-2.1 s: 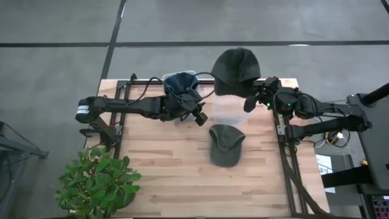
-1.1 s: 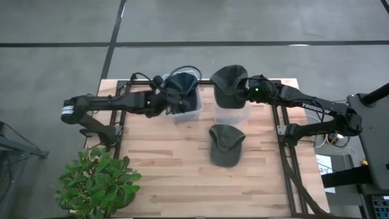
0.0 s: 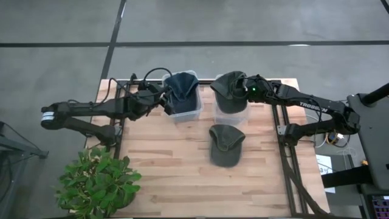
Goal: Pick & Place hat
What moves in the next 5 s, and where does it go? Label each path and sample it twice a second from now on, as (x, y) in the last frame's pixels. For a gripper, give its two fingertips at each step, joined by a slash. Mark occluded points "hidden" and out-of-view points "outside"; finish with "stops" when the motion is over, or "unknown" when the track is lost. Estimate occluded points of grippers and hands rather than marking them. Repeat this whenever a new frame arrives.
dark green cap: (230, 92) (231, 96) (232, 101) stops
dark green cap: (226, 145) (226, 145) (226, 145) (226, 145) (226, 145) (226, 145) (226, 145) (226, 145) (226, 145) (226, 146) (224, 157)
robot's right gripper: (237, 93)/(241, 93) (242, 94)/(246, 94) (244, 94)/(247, 93) (247, 126)/(249, 125) (251, 147)/(253, 146) (247, 151)/(251, 149) (242, 151)/(247, 149) (238, 149)/(243, 149) (236, 149)/(239, 148) (237, 147)/(238, 147) (237, 153)/(237, 153)

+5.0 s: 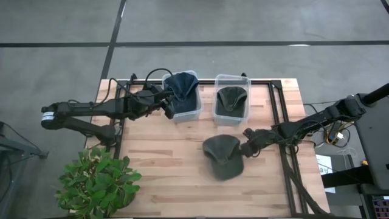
dark green cap: (224, 157) (217, 145) (222, 140) (249, 147) (238, 110) (238, 89) (235, 89) (233, 90) (231, 92) (231, 95) (230, 97)
robot's left gripper: (173, 92)/(176, 95) (173, 93)/(175, 95) (173, 93)/(175, 95) (173, 93)/(175, 95) (173, 93)/(175, 95) (173, 93)/(175, 95) (176, 96)/(178, 98) (175, 94)/(177, 97) (166, 97)/(168, 100) stops
robot's right gripper: (237, 153)/(237, 153) (232, 143)/(232, 143) (232, 136)/(232, 136) (256, 140)/(256, 140) (247, 118)/(247, 118) (250, 98)/(250, 98) (247, 97)/(247, 97) (246, 96)/(247, 96) (245, 95)/(245, 95) (243, 97)/(244, 97) (241, 97)/(246, 97)

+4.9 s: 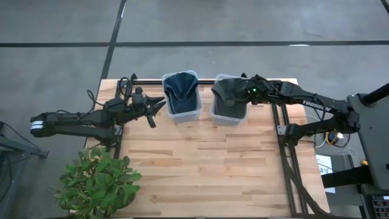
robot's left gripper: (165, 98)/(166, 101) (165, 98)/(166, 101) (165, 99)/(166, 102) (160, 114)/(160, 118) (157, 120)/(156, 124) (156, 126)/(155, 129) stops
robot's right gripper: (241, 97)/(245, 98) (247, 98)/(253, 97) (257, 90)/(262, 87) (261, 97)/(265, 94) (257, 108)/(259, 106) (248, 118)/(249, 114) stops

